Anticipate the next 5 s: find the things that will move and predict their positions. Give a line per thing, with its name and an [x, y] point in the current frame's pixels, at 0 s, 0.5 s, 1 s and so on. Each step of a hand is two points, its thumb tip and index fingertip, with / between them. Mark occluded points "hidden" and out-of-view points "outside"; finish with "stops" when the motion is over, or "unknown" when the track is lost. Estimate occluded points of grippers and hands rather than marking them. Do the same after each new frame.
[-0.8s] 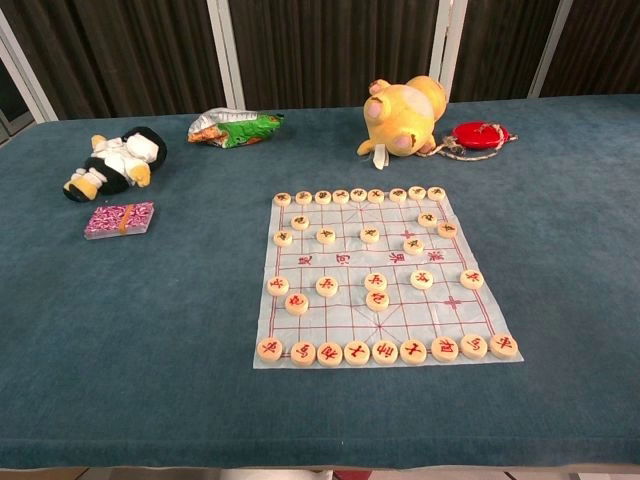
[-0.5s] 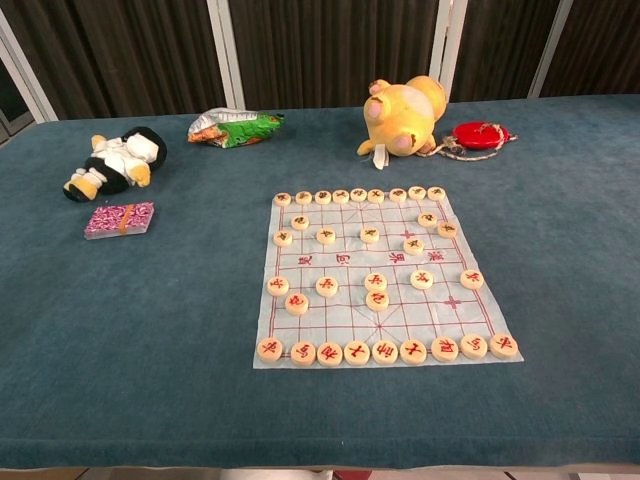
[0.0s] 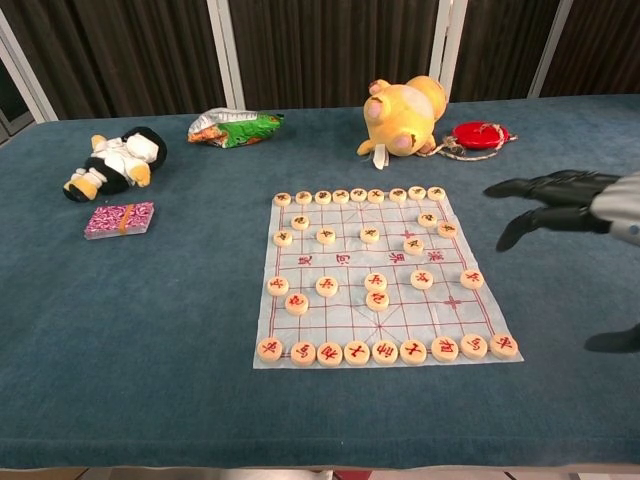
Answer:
round wooden xiangqi piece with red horse character: [474, 346] [474, 346] [474, 346] [475, 347] [478, 349] [470, 308] [446, 293] [424, 291] [423, 296] stops
five-fingered robot hand: [587, 345]/[499, 249] [500, 347]/[458, 313] [499, 363]/[462, 331] [494, 363]/[463, 334] [488, 364]/[467, 339] [477, 322]/[459, 297] [453, 305]/[437, 283] [430, 302]/[416, 280] [428, 307]/[414, 285] [430, 311]/[413, 288] [439, 298]/[403, 257]

